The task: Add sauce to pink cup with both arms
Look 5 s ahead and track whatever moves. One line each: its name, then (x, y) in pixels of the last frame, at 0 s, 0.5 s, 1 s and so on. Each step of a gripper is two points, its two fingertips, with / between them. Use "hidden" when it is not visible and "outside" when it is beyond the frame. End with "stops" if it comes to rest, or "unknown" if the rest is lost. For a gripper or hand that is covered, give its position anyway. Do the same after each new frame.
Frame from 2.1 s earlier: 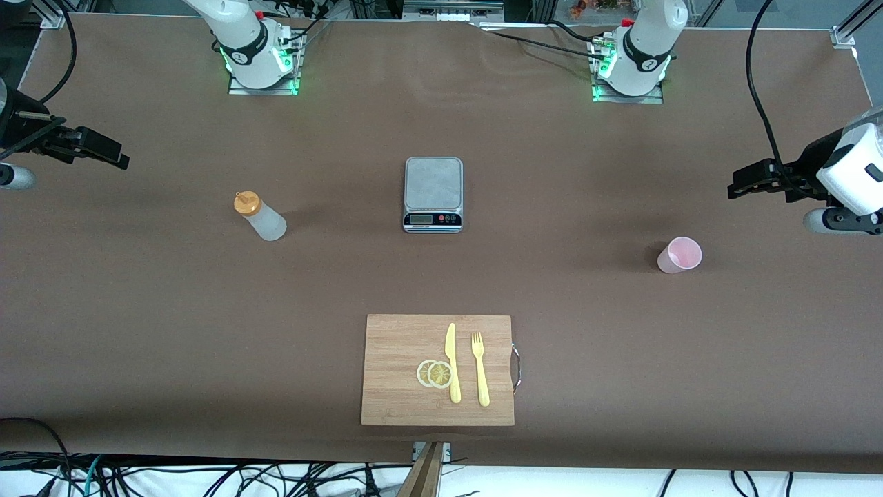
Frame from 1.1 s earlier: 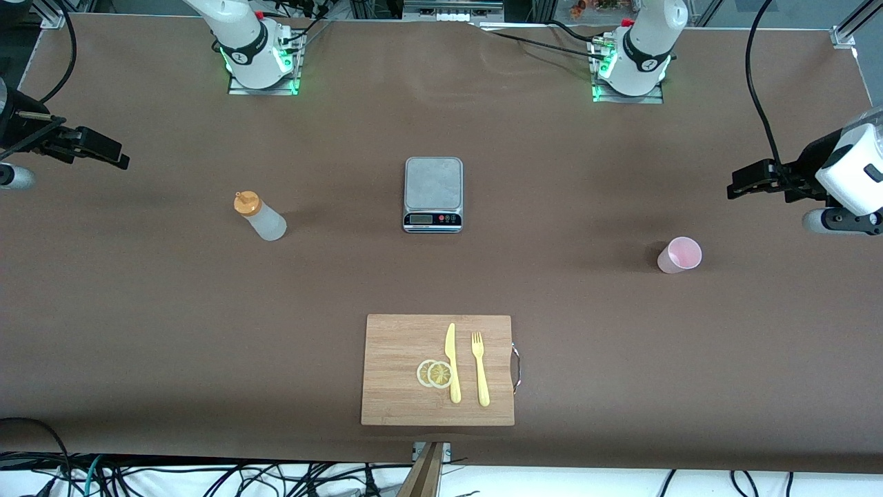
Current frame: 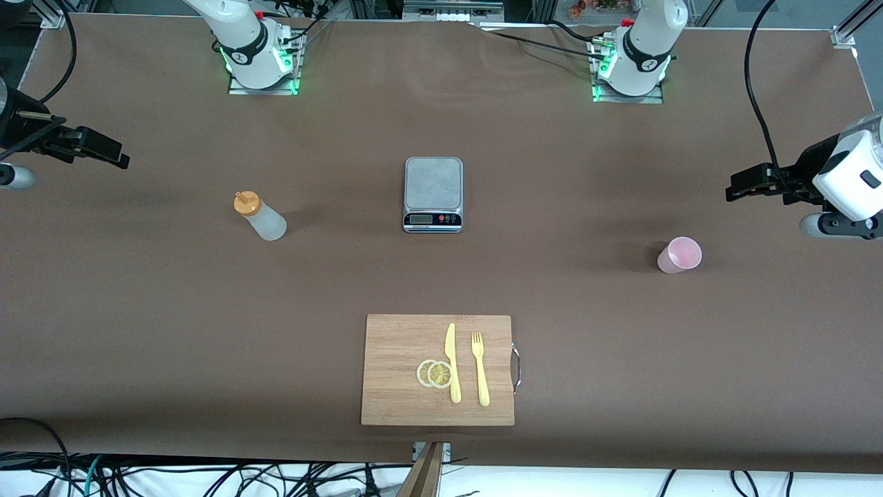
pink cup: (679, 255) (679, 255) (679, 255) (679, 255) (679, 255) (679, 255) (678, 255) (674, 255) (630, 248) (553, 223) (482, 191)
robot's left gripper: (729, 195)/(781, 198) (730, 200)/(781, 202) (719, 225)/(766, 228) (712, 246)/(754, 253) (692, 250)/(729, 256) (688, 250)/(722, 256) (689, 254)/(703, 256) (690, 256)/(691, 256) (652, 251)/(654, 251) (562, 222)/(564, 222) (497, 187)/(498, 187)

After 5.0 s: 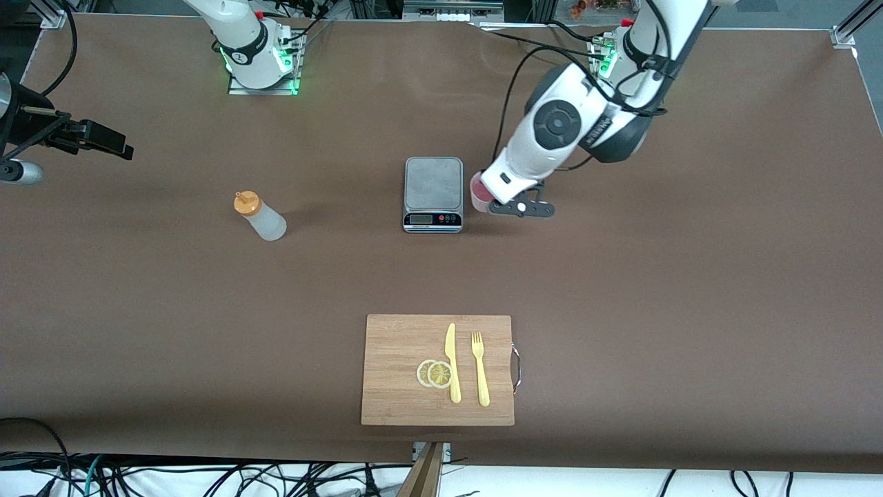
pink cup: (486, 192) (450, 186) (439, 184) stops
robot's left gripper: (501, 189)/(502, 189) (465, 181)/(466, 181) (455, 178)/(456, 177) (447, 175)/(450, 175) (432, 177)/(458, 175) (464, 186)/(506, 185) (584, 218)/(631, 220) (686, 216)/(735, 218) (717, 202)/(768, 204) stops
robot's right gripper: (79, 149)/(128, 154) (81, 149)/(130, 154) (81, 149)/(130, 154) (81, 149)/(130, 154) (81, 149)/(130, 154) (82, 150)/(131, 155) (83, 152)/(133, 157) (97, 166)/(145, 165) (115, 192)/(151, 165) (154, 208)/(166, 169) (193, 228)/(193, 189)

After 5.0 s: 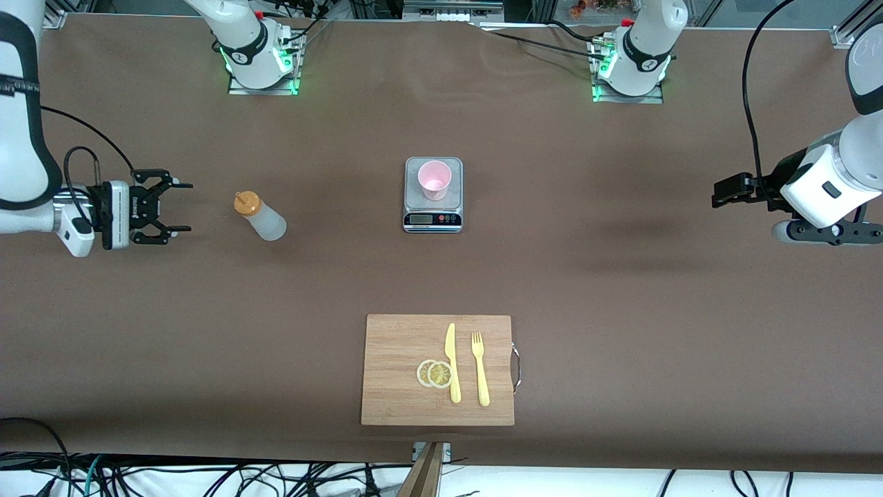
sauce bottle with orange cap: (261, 217) (261, 217) (261, 217) (266, 217) (275, 218) (293, 214) (322, 203) (346, 191) (362, 180) (375, 171) (378, 169)
robot's right gripper: (190, 227)/(191, 187) (226, 233)/(221, 197) (257, 235)/(251, 202) (272, 224)/(268, 205) (276, 221)/(273, 207) (304, 219)/(299, 205) (331, 210)/(328, 196) (350, 199)/(348, 185) (368, 189)/(368, 175) (376, 181)/(377, 168) (378, 179)/(379, 167)

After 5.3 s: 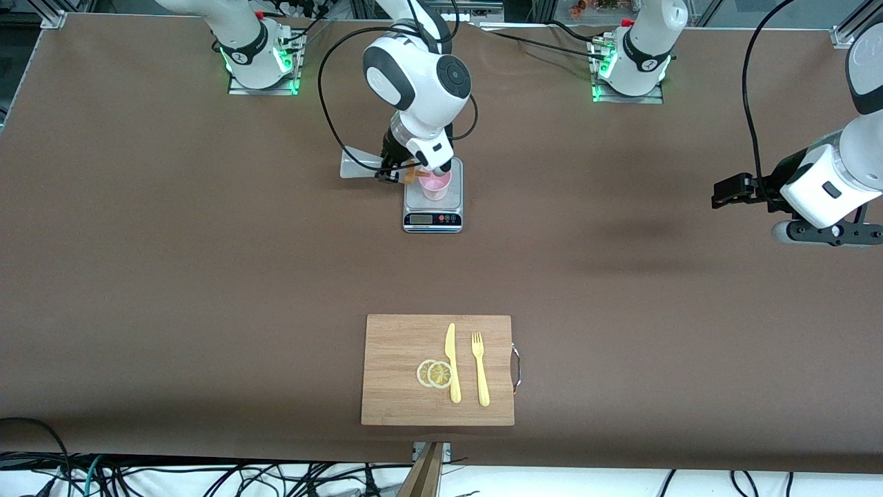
sauce bottle with orange cap: (379, 168) (377, 168) (375, 167) (370, 167) (372, 169) (374, 172) (365, 181) (342, 189) (313, 198) (285, 208) (265, 216)
robot's right gripper: (378, 178)/(380, 166) (377, 179)/(379, 167) (376, 178)/(377, 166) (373, 175)/(375, 163) (372, 180)/(375, 168) (380, 180)/(382, 168) (367, 191)/(370, 178) (348, 197)/(349, 183) (319, 204)/(317, 190) (294, 211)/(290, 198) (273, 219)/(269, 207)

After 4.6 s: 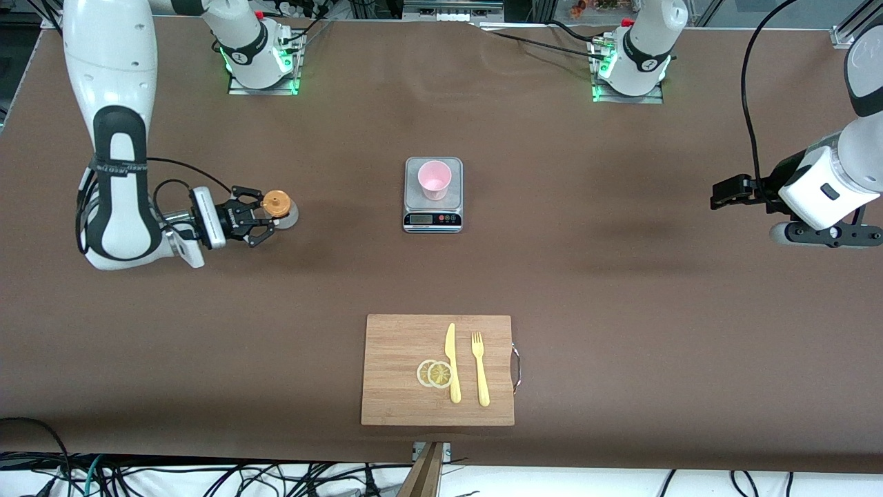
sauce bottle with orange cap: (280, 210) (263, 217) stops
robot's right gripper: (290, 213)/(286, 200) (272, 221)/(267, 209) (268, 231)/(258, 203) (245, 234)/(231, 201) (207, 239)/(195, 202) (191, 243)/(188, 205) (155, 229)/(177, 194) (118, 192)/(163, 176) (111, 166)/(161, 163) (73, 184)/(122, 189) (73, 174)/(124, 177)

